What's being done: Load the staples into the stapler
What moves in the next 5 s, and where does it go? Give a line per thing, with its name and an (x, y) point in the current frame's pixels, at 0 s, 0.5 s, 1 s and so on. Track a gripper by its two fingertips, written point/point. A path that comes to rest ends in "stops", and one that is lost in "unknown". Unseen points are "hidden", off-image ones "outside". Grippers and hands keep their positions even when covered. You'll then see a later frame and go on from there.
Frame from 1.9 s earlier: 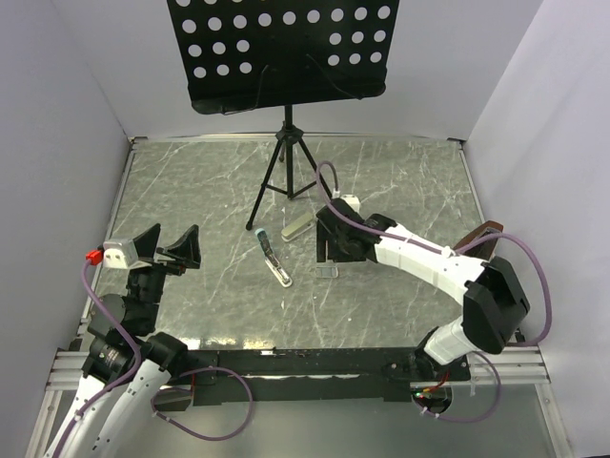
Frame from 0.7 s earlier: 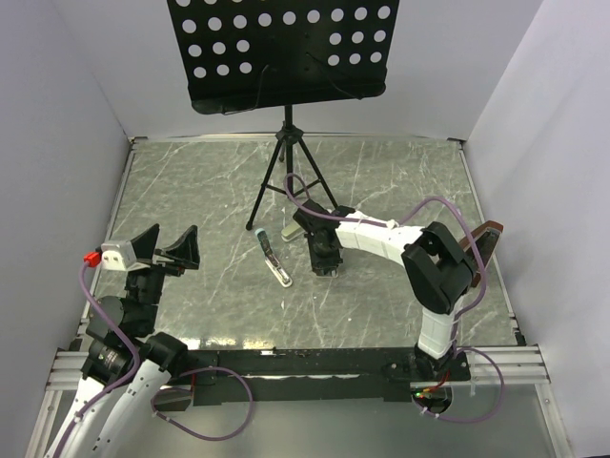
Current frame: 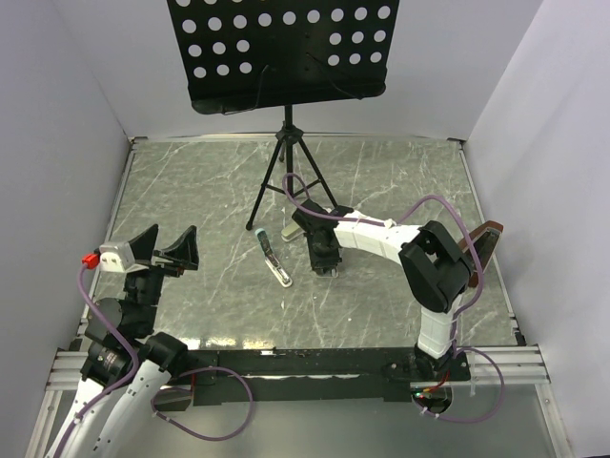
robot's right gripper: (319, 271)/(324, 271) (318, 271)/(323, 270) (318, 272)/(323, 271) (317, 272)/(323, 271) (319, 272)/(322, 271) (322, 265)/(325, 264) (290, 257)/(292, 255) (277, 266)/(280, 264) stops

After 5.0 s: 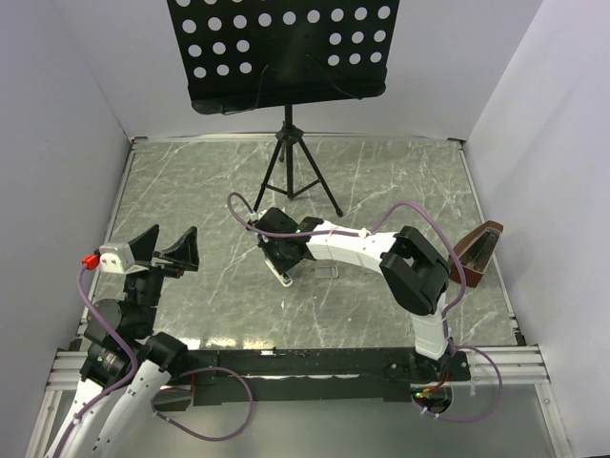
robot's left gripper: (157, 224)/(193, 225) (157, 224)/(193, 225) (157, 224)/(193, 225) (157, 224)/(193, 225) (157, 224)/(193, 225) (157, 224)/(193, 225) (157, 224)/(193, 225) (159, 224)/(195, 226) (161, 224)/(197, 227) (163, 223)/(199, 228) (173, 222)/(208, 229)
robot's right gripper: (278, 270)/(282, 268) (278, 272)/(284, 269) (274, 270)/(288, 261) (273, 260)/(290, 251) (275, 262)/(292, 253) (278, 266)/(294, 257) (281, 271)/(298, 261) (286, 271)/(302, 261) (279, 275)/(294, 263) (283, 285)/(294, 277) (284, 284)/(291, 278)

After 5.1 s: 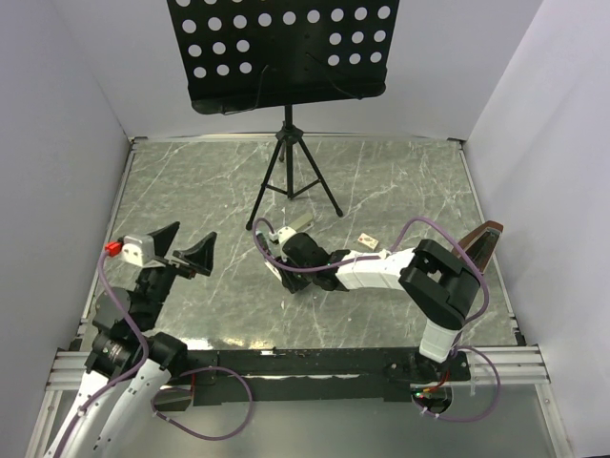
light blue stapler: (273, 260) (272, 261) (275, 259) (276, 259) (276, 259) (278, 265) (282, 272) (284, 277) (284, 279) (286, 284) (286, 286)
robot's left gripper: (179, 222)/(214, 231) (192, 222)/(226, 236) (194, 222)/(227, 236) (194, 222)/(228, 236) (215, 225)/(244, 248) (247, 245)/(261, 280) (253, 245)/(261, 282) (268, 247)/(266, 278) (271, 260)/(268, 275) (278, 269)/(276, 280) (286, 273)/(285, 283)
robot's right gripper: (284, 284)/(291, 278) (287, 281)/(293, 275) (288, 280)/(298, 271) (289, 277)/(296, 271) (292, 277)/(295, 274) (294, 274)/(296, 270) (301, 286)/(303, 281) (302, 289)/(303, 284) (301, 290)/(303, 285) (300, 295)/(301, 290) (298, 296)/(299, 291)

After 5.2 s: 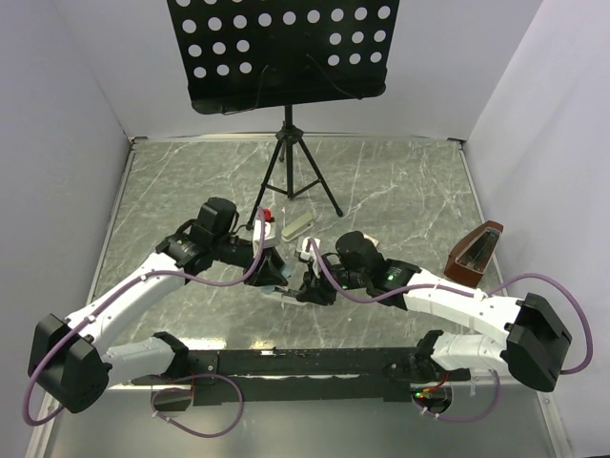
light blue stapler: (286, 286) (286, 286) (285, 285) (284, 280) (287, 282) (292, 288) (295, 291) (297, 293) (297, 295) (295, 293) (290, 287)
robot's left gripper: (289, 273)/(288, 283) (292, 276)/(292, 286) (294, 275)/(294, 285) (289, 263)/(292, 272) (290, 258)/(296, 266) (294, 272)/(299, 280) (301, 279)/(309, 291) (298, 267)/(311, 281) (308, 281)/(309, 281) (309, 297)/(309, 297) (303, 249)/(321, 261)
robot's right gripper: (296, 297)/(297, 292) (294, 290)/(295, 285) (292, 286)/(295, 276) (303, 268)/(313, 251) (317, 259)/(330, 247) (318, 255)/(332, 244) (321, 254)/(335, 243) (327, 251)/(342, 242) (334, 246)/(350, 238) stops

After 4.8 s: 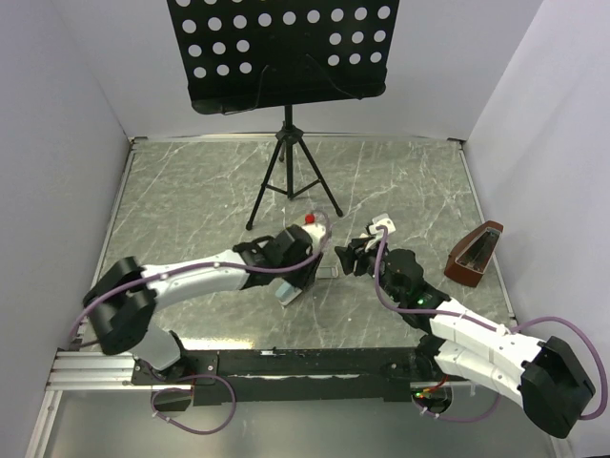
light blue stapler: (292, 289) (287, 283) (287, 282) (287, 282) (286, 282) (280, 280) (271, 276) stops
robot's left gripper: (305, 273)/(314, 279) (279, 251)/(304, 263) (271, 259)/(292, 266) (229, 228)/(261, 235) (201, 231)/(235, 236) (198, 230)/(233, 236) (196, 230)/(231, 234) (197, 230)/(232, 234) (196, 229)/(231, 233) (164, 232)/(197, 220) (118, 237)/(148, 218)
robot's right gripper: (336, 247)/(352, 239) (338, 246)/(355, 239) (330, 253)/(346, 246) (289, 258)/(306, 255) (290, 274)/(307, 275) (290, 279)/(295, 280) (273, 270)/(274, 270) (275, 270)/(278, 271) (286, 267)/(292, 268) (334, 220)/(361, 225) (432, 211)/(467, 224)

